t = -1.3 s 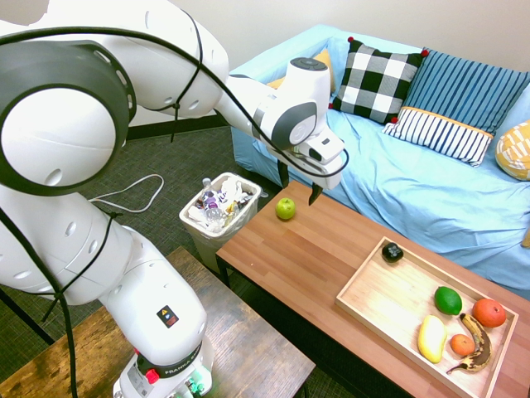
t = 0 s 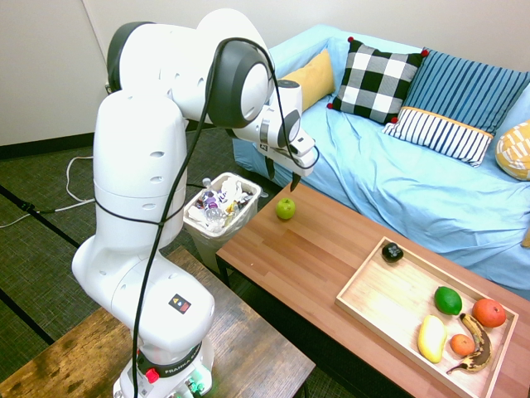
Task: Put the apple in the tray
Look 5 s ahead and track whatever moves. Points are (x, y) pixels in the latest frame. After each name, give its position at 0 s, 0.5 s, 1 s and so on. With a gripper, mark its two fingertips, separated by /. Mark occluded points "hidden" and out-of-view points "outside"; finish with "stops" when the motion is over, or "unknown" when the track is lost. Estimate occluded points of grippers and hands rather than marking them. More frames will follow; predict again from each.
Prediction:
green apple: (286, 209) (286, 209) (286, 209) (288, 207) (297, 198) (307, 188) (325, 192) (365, 232) (397, 269) (401, 288) (400, 292)
gripper: (293, 187)/(275, 175) (297, 195)/(281, 183) (295, 205)/(280, 194) (294, 212)/(279, 201) (294, 212)/(279, 200) (296, 200)/(284, 191) (342, 192)/(330, 181) (388, 238)/(376, 222) (403, 279)/(393, 261) (404, 296)/(395, 278) (404, 299)/(395, 280)

